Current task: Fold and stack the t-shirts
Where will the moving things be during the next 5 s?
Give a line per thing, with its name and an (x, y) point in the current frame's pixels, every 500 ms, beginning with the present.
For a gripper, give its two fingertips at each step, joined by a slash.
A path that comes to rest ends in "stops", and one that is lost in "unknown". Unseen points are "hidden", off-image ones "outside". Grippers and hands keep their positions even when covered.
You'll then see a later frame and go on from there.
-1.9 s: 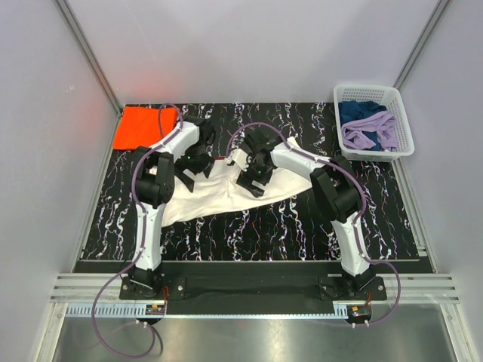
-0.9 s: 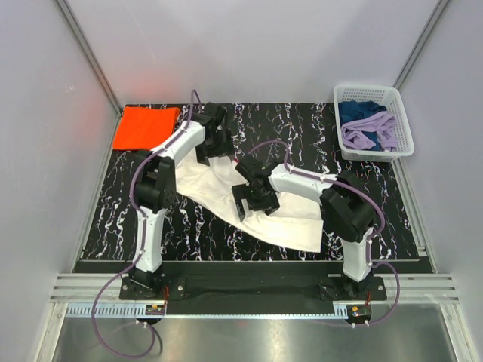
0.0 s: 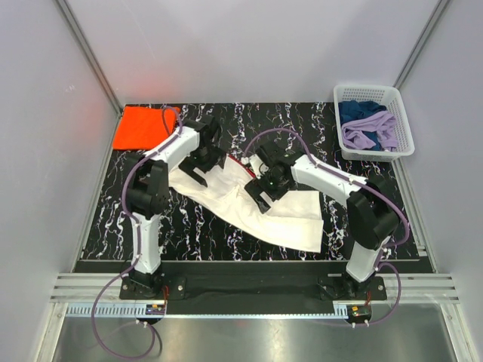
white t-shirt with red Coca-Cola print: (247, 202) (248, 201) (243, 196) (241, 193) (241, 192) (241, 192) (241, 192) (241, 192) (247, 188) (257, 184) (257, 187)
robot's left gripper: (206, 186)/(221, 168) (209, 185)/(225, 171) (219, 169)/(234, 152) (213, 145)/(227, 129) (204, 149)/(217, 143) (175, 164)/(190, 156) (176, 184)/(190, 176) (177, 185)/(190, 177) (180, 186)/(193, 178) (204, 177)/(219, 169) (219, 166)/(233, 161)
robot's right gripper: (263, 212)/(279, 197) (271, 221)/(291, 212) (250, 218)/(273, 220) (237, 207)/(261, 208) (260, 151)/(279, 154) (249, 137)/(267, 136) (244, 144)/(256, 143) (243, 141)/(247, 142) (257, 140)/(257, 140) (290, 147)/(290, 147) (287, 142)/(302, 144)

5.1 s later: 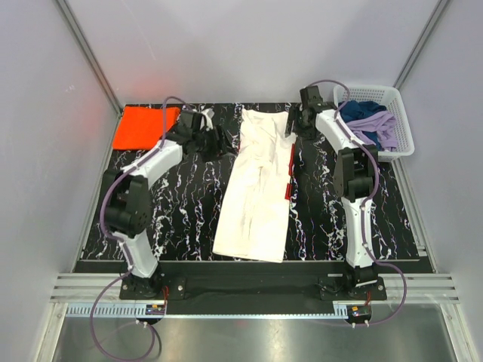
robot's left gripper: (223, 158)/(236, 154) (230, 167)/(238, 164) (219, 169)/(226, 166) (224, 156)/(232, 153) (225, 162)/(233, 157) (223, 173)/(231, 169) (222, 174)/(230, 170) (217, 184)/(227, 180) (215, 191)/(224, 187) (210, 208)/(221, 203) (203, 235)/(215, 230)
robot's right gripper: (286, 136)/(301, 139) (289, 119)/(301, 123) (290, 123)/(301, 129) (287, 121)/(294, 126) (253, 127)/(253, 127) (248, 147)/(248, 147) (240, 153)/(240, 153) (235, 149)/(235, 149) (238, 123)/(238, 123) (239, 134)/(240, 135) (260, 159)/(278, 168)

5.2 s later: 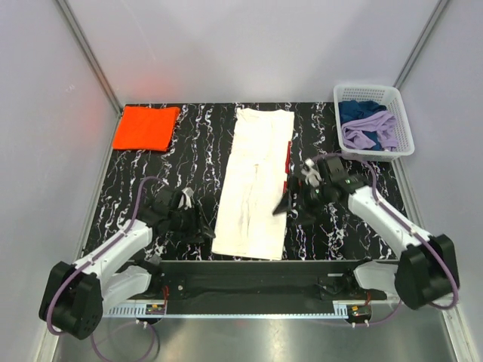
white t-shirt with red Coca-Cola print: (254, 186) (254, 186) (254, 186) (254, 186) (254, 186) (256, 181) (257, 176) (258, 169) (259, 162) stops
robot's left gripper: (203, 239)/(214, 235) (206, 241)/(216, 237) (208, 245)/(218, 241) (211, 248)/(218, 244) (213, 250)/(220, 246) (216, 249)/(216, 249) (214, 245)/(214, 245) (224, 191)/(224, 191) (231, 169)/(231, 169) (233, 163)/(233, 163) (231, 161)/(237, 158)
robot's right gripper: (274, 213)/(291, 223) (288, 254)/(296, 261) (280, 255)/(291, 263) (279, 247)/(287, 254) (275, 251)/(282, 257) (276, 254)/(277, 255) (279, 256)/(279, 256) (284, 206)/(284, 206) (286, 181)/(286, 181) (286, 176)/(286, 176) (285, 169)/(288, 171)

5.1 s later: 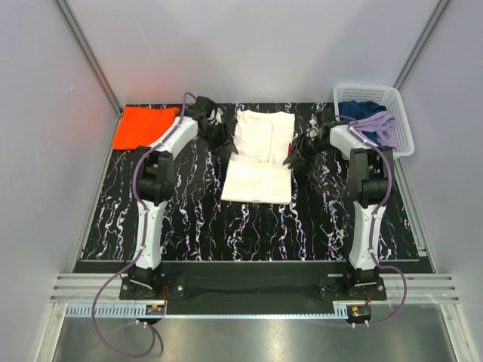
white t-shirt with red Coca-Cola print: (260, 158) (260, 158) (259, 157) (257, 148) stops
robot's left gripper: (229, 156)/(237, 152) (218, 165)/(227, 163) (234, 190)/(239, 188) (225, 205)/(231, 204) (236, 172)/(240, 170) (227, 184)/(231, 182) (240, 151)/(244, 148) (229, 152)/(232, 147) (208, 161)/(218, 156) (213, 186)/(222, 180) (219, 186)/(224, 182)
robot's right gripper: (285, 164)/(289, 167) (281, 159)/(290, 163) (258, 170)/(260, 171) (257, 157)/(261, 158) (264, 182)/(264, 182) (274, 184)/(274, 184) (267, 151)/(267, 151) (284, 154)/(285, 155) (286, 165)/(295, 174) (276, 192)/(284, 202) (276, 191)/(280, 197)

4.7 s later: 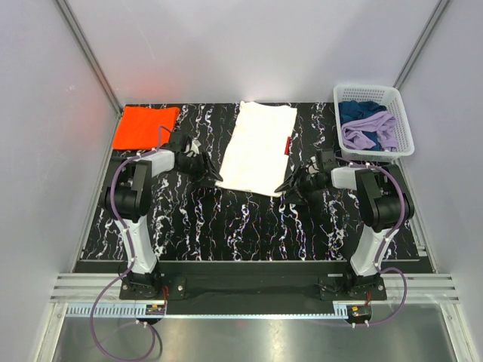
white t-shirt with red Coca-Cola print: (257, 149) (257, 150) (255, 171) (255, 195) (257, 189) (258, 180) (258, 166) (259, 162) (256, 194) (257, 207) (260, 201)
robot's left gripper: (214, 186)/(222, 180) (220, 186)/(221, 185) (218, 214)/(218, 214) (215, 235)/(215, 235) (215, 217)/(215, 217) (225, 169)/(226, 168) (229, 143)/(229, 143) (223, 174)/(223, 174) (215, 234)/(215, 233) (214, 229)/(215, 228) (223, 180)/(225, 180)
robot's right gripper: (276, 192)/(283, 201) (275, 194)/(276, 195) (280, 218)/(280, 218) (290, 239)/(290, 239) (292, 222)/(292, 222) (290, 178)/(290, 178) (292, 155)/(292, 155) (289, 175)/(289, 175) (291, 234)/(291, 234) (296, 239)/(296, 239) (294, 193)/(294, 193)

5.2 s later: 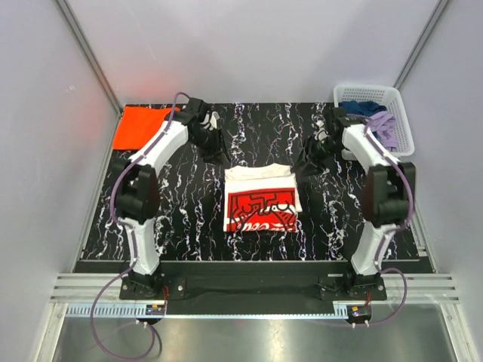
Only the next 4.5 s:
white t-shirt with red Coca-Cola print: (261, 198) (261, 198) (261, 198) (261, 198) (261, 198) (257, 185) (257, 160) (255, 160) (251, 146) (246, 143)
robot's left gripper: (223, 165)/(230, 162) (212, 151)/(223, 148) (227, 179)/(236, 178) (222, 183)/(233, 182) (228, 182)/(228, 182) (229, 156)/(229, 156) (228, 139)/(228, 139) (225, 136)/(225, 136) (224, 106)/(225, 105) (195, 118)/(213, 110)
robot's right gripper: (292, 171)/(299, 176) (293, 159)/(305, 166) (285, 181)/(296, 185) (286, 181)/(294, 183) (287, 180)/(287, 180) (287, 164)/(287, 164) (286, 149)/(286, 149) (285, 146)/(285, 146) (279, 117)/(285, 121) (281, 127)/(291, 133)

